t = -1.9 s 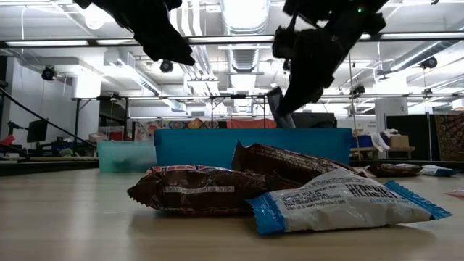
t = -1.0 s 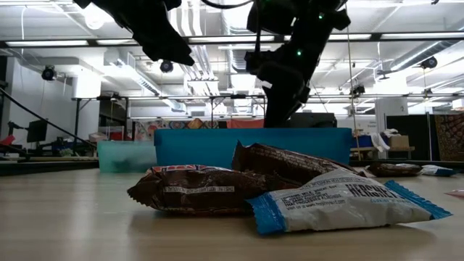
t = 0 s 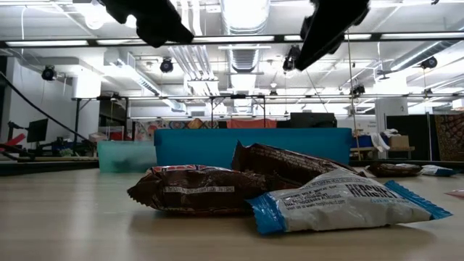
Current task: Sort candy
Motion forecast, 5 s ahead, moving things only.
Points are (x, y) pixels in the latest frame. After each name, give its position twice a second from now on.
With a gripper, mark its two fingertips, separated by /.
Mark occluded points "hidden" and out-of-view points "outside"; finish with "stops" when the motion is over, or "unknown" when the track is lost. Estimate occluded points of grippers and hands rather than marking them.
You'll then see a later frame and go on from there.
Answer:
brown candy bar: (294, 167) (294, 167) (294, 167) (294, 167) (294, 167) (294, 167) (298, 164) (299, 91) (207, 66) (165, 94) (142, 132)
robot's left gripper: (189, 39)/(175, 23) (204, 45)/(186, 28) (232, 68)/(218, 51) (248, 91)/(234, 73) (257, 126)/(248, 116) (254, 165)/(250, 162) (252, 163)/(251, 162) (258, 102)/(257, 102) (178, 52)/(178, 52) (145, 83)/(145, 83) (147, 129)/(147, 129)
robot's right gripper: (304, 60)/(300, 68) (338, 12)/(328, 31) (351, 2)/(339, 23) outside/(350, 18) (372, 7)/(359, 29) (376, 25)/(363, 44) (375, 25)/(362, 44) (374, 25)/(362, 44) (363, 27)/(352, 44) (329, 38)/(326, 47) (300, 61)/(301, 65)

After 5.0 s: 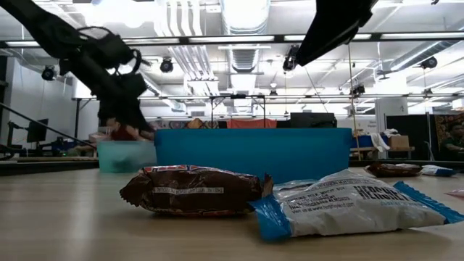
brown candy bar: (142, 132) (140, 143) (136, 157) hidden hidden hidden hidden hidden hidden hidden hidden
white and blue candy bar: (431, 170) (431, 170) (431, 170) (431, 170) (431, 170) (431, 170) (431, 170) (427, 167) (394, 145) (351, 128) (307, 115)
robot's left gripper: (147, 129)/(147, 129) (155, 136)/(157, 135) (156, 127)/(160, 125) (170, 104)/(172, 100) (180, 79)/(182, 75) (181, 81)/(183, 77) (182, 82)/(184, 78) (183, 84)/(184, 81) (183, 89)/(185, 85) (178, 75)/(176, 69) (166, 63)/(160, 53)
robot's right gripper: (300, 61)/(301, 65) (299, 63)/(300, 66) (308, 65)/(310, 70) (345, 85)/(350, 86) (373, 114)/(383, 111) (419, 148)/(433, 140) (418, 170)/(436, 164) (422, 176)/(427, 174) (392, 150)/(394, 149) (316, 102)/(317, 103) (286, 104)/(286, 104)

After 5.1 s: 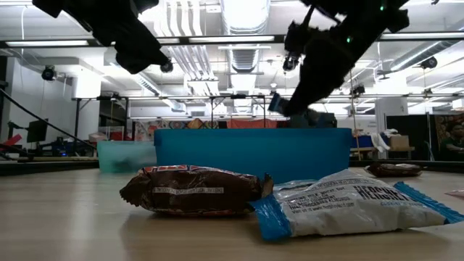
red candy bar: (459, 194) (459, 194) (459, 194) (459, 194) (459, 194) (453, 192) (451, 187) (450, 181) (446, 180) (443, 180) (439, 165)
robot's left gripper: (164, 62)/(158, 52) (163, 61)/(158, 50) (164, 61)/(159, 50) (171, 54)/(166, 43) (184, 41)/(181, 34) (189, 40)/(188, 38) (190, 40)/(189, 37) (193, 56)/(193, 54) (195, 62)/(194, 61) stops
robot's right gripper: (286, 114)/(286, 114) (286, 121)/(287, 122) (295, 99)/(296, 111) (406, 99)/(408, 121) outside outside (445, 152)/(453, 148) (453, 141)/outside outside outside (462, 178)/(463, 177)

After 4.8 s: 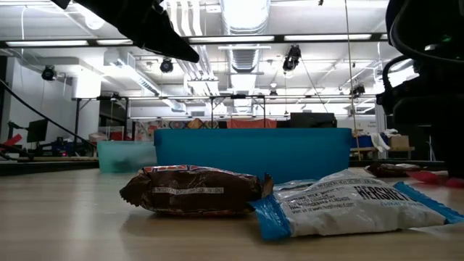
red candy bar: (442, 179) (435, 144) (345, 74) (295, 78) (278, 108) (271, 122) hidden hidden hidden hidden hidden
robot's left gripper: (196, 59)/(196, 58) (196, 59)/(196, 58) (205, 43)/(205, 42) (203, 42)/(205, 43) (202, 44)/(204, 44) (201, 44)/(204, 45) (201, 46)/(203, 46) (201, 43)/(200, 38) (178, 18)/(171, 6) (148, 36)/(132, 19) (162, 87)/(126, 57)
robot's right gripper: outside (445, 145)/(447, 145) (341, 72)/(342, 73) (296, 74)/(298, 74) (280, 98)/(282, 99) (272, 109)/(279, 110) (258, 91)/(269, 96) (275, 48)/(278, 60) (333, 21)/(324, 45) (405, 1)/(384, 42) outside

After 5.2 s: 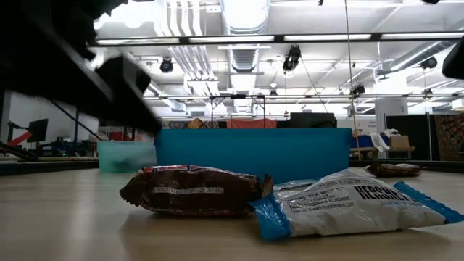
brown candy bar: (196, 191) (196, 191) (195, 179) (175, 122) (147, 77) (131, 113) (132, 129) (126, 152) hidden hidden hidden
robot's left gripper: (157, 126)/(113, 109) (169, 174)/(140, 175) (174, 196)/(161, 198) (149, 120)/(141, 116) (137, 67)/(136, 66) (126, 101)/(128, 102) (124, 130)/(126, 131) (123, 129)/(132, 132) (148, 103)/(156, 102) (164, 58)/(164, 48) (167, 48)/(167, 37)
robot's right gripper: outside outside outside outside outside (359, 86)/(343, 96) (342, 86)/(330, 94) (342, 86)/(331, 94) (365, 95)/(357, 102) (454, 93)/(430, 104) outside

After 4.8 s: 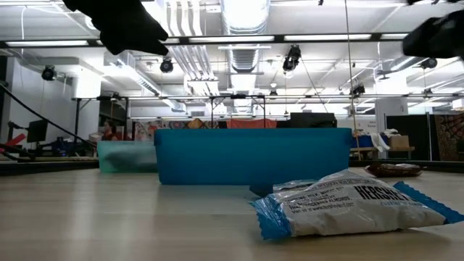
red candy bar: hidden hidden hidden (455, 196) (455, 196) (456, 190) (454, 186) (450, 178) (414, 120) (301, 78) (272, 103)
robot's right gripper: outside outside outside outside outside outside outside outside (436, 117)/(435, 117) (312, 83)/(312, 83) (281, 103)/(281, 103)

